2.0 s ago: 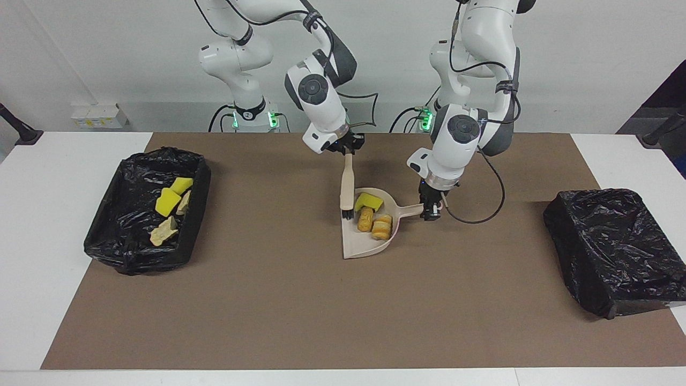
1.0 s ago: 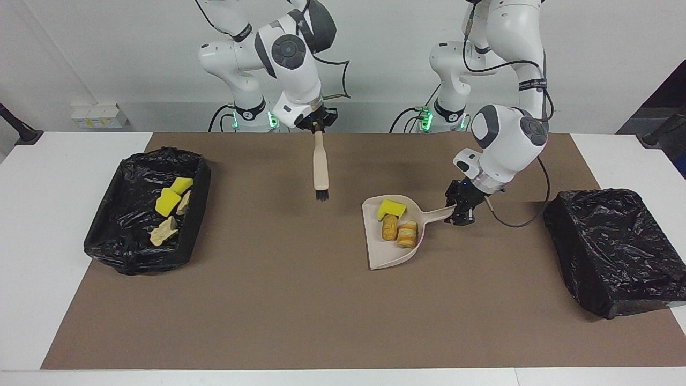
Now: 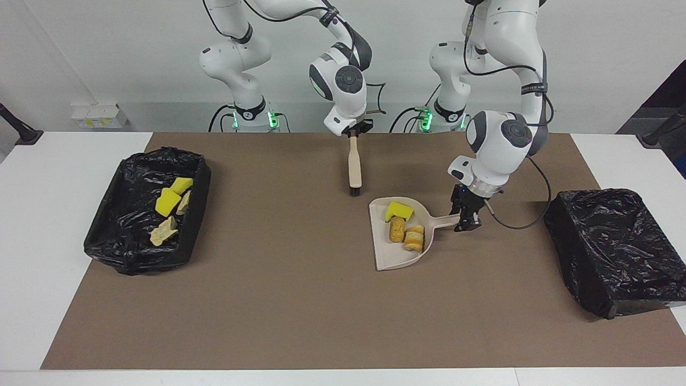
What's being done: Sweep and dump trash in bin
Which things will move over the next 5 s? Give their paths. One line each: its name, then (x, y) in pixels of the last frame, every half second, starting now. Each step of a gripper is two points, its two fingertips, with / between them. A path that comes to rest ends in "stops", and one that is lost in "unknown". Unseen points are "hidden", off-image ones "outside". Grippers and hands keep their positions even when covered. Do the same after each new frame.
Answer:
beige dustpan: (403, 232) (403, 231) (413, 230) (437, 220) (466, 203) (528, 204) (586, 208) (639, 212) (666, 206) (676, 202) (655, 211)
yellow sponge piece: (399, 211) (399, 211) (408, 210) (431, 200) (458, 183) (518, 182) (572, 186) (621, 190) (616, 195) (602, 199) (602, 199)
brown bread piece: (398, 229) (398, 229) (408, 228) (432, 218) (460, 201) (521, 202) (576, 206) (625, 210) (612, 214) (594, 217) (594, 218)
striped bread piece: (415, 238) (415, 237) (426, 236) (449, 230) (477, 217) (541, 215) (601, 215) (656, 217) (631, 229) (600, 240) (602, 240)
robot's left gripper: (453, 218)/(458, 231) (447, 215)/(453, 229) (457, 218)/(461, 226) (477, 217)/(480, 226) (513, 202)/(518, 210) (584, 192)/(590, 201) (645, 187)/(651, 197) outside outside outside outside
robot's right gripper: (349, 136)/(356, 136) (350, 138)/(357, 137) (338, 142)/(364, 140) (286, 163)/(315, 165) (256, 160)/(289, 163) (224, 148)/(261, 150) (169, 116)/(210, 118) (146, 119)/(186, 122) (147, 122)/(186, 124) (154, 123)/(193, 124) (157, 122)/(196, 122)

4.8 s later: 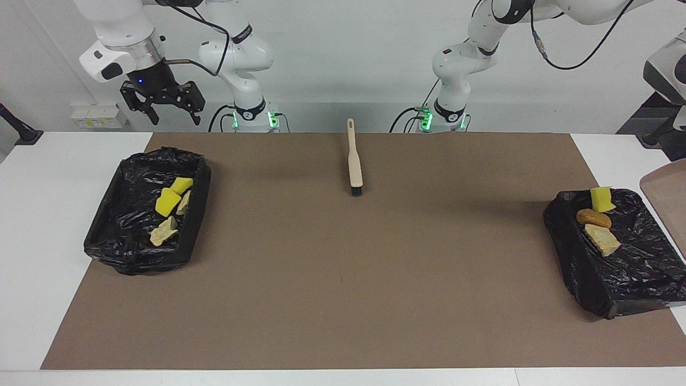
beige dustpan: (673, 205) (625, 222) (543, 231) (460, 245) (402, 249) (372, 250) (360, 249) stops
robot's left gripper: outside outside (603, 196)/(610, 205) (494, 205)/(503, 213) (412, 201)/(422, 204) (369, 204)/(379, 206) (353, 205)/(370, 206) (378, 197)/(409, 199) (444, 202)/(478, 205) (496, 193)/(531, 197) (521, 175)/(557, 178)

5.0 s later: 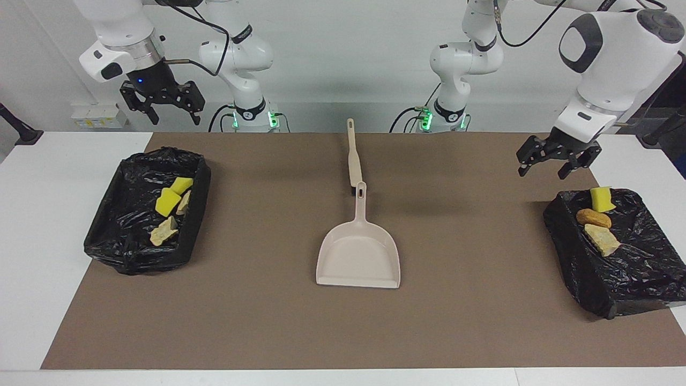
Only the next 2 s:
robot's left gripper: (524, 173)/(561, 176) (543, 149)/(579, 150) (530, 148)/(567, 148) stops

